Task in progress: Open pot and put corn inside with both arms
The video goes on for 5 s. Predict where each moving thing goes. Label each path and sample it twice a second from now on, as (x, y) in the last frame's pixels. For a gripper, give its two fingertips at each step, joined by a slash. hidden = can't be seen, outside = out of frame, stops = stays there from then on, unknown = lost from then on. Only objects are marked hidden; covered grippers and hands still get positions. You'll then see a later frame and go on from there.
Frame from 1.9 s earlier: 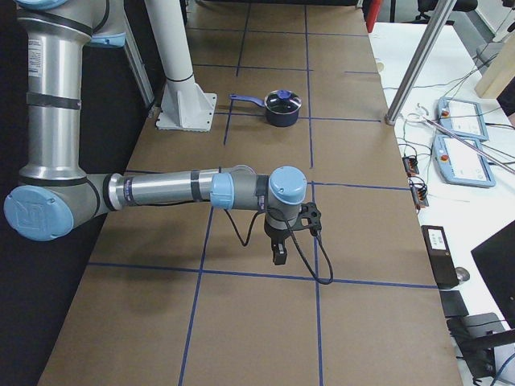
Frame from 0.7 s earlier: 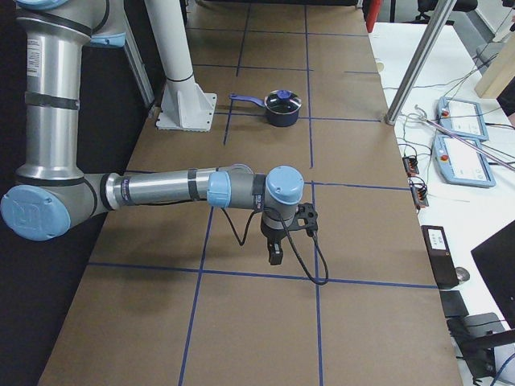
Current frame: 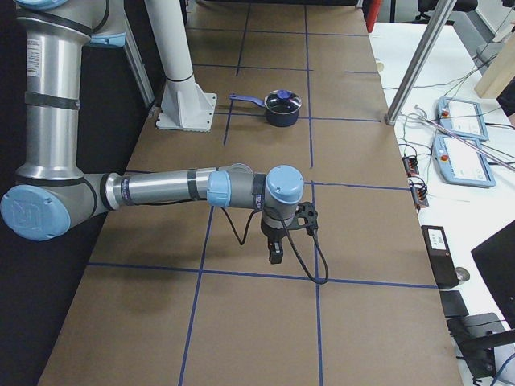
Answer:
glass lid with blue knob: (283, 100) (283, 100) (283, 100) (283, 100) (283, 100) (283, 100) (283, 100) (283, 99) (281, 87) (279, 76) (277, 65)
robot's left gripper: outside/(276, 3) outside/(277, 5) (284, 11)/(282, 17) (283, 43)/(283, 49) (281, 74)/(281, 83) (283, 86)/(284, 97) (285, 92)/(285, 103) (283, 94)/(283, 105) (284, 92)/(284, 100) (283, 67)/(282, 74) (276, 61)/(274, 68)
robot's right gripper: (269, 231)/(273, 258) (268, 229)/(272, 257) (265, 226)/(270, 253) (265, 225)/(269, 252) stops

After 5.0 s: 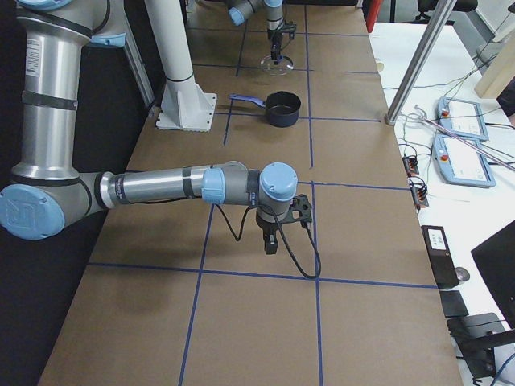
glass lid with blue knob: (277, 65) (274, 73) (274, 78) (274, 78) (274, 78) (274, 78) (274, 78) (274, 78) (274, 78) (274, 78) hidden
yellow corn cob: hidden hidden hidden hidden hidden hidden hidden (254, 183) (259, 167) (265, 152) (270, 138)
robot's left gripper: (277, 60)/(275, 68) (274, 70)/(272, 76) (275, 73)/(273, 79) (276, 69)/(273, 78) (277, 48)/(275, 56) (278, 36)/(277, 43) (278, 35)/(277, 42) (278, 34)/(277, 42) (278, 33)/(277, 41) stops
robot's right gripper: (265, 221)/(268, 249) (264, 221)/(268, 248) (264, 221)/(268, 247) (264, 219)/(268, 246) (271, 193)/(272, 217) (262, 170)/(262, 190) (254, 174)/(254, 192) (253, 179)/(253, 196) (253, 184)/(253, 191) (266, 140)/(265, 147) (279, 101)/(277, 108)

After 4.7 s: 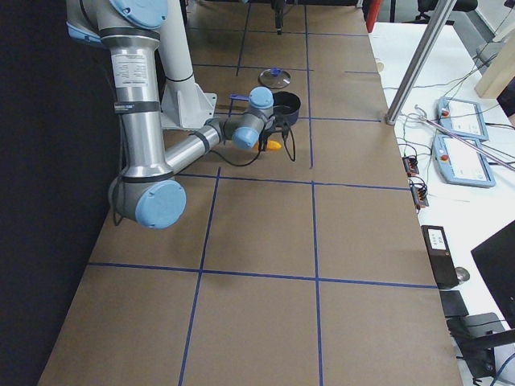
yellow corn cob: (267, 146) (272, 132) (277, 119) (281, 110) (280, 113) hidden (280, 113) stops
robot's left gripper: (278, 30)/(277, 38) (278, 30)/(277, 38) (279, 30)/(278, 38) (279, 31)/(278, 38) (280, 24)/(276, 33) (286, 7)/(281, 14) outside/(282, 1) outside stops
robot's right gripper: (272, 118)/(270, 125) (281, 98)/(279, 104) (283, 99)/(281, 105) (282, 100)/(277, 110) (284, 114)/(278, 131) (279, 167)/(278, 189) (263, 218)/(266, 244) (254, 243)/(259, 271) (251, 246)/(256, 274) (248, 245)/(253, 273) (246, 247)/(251, 275)

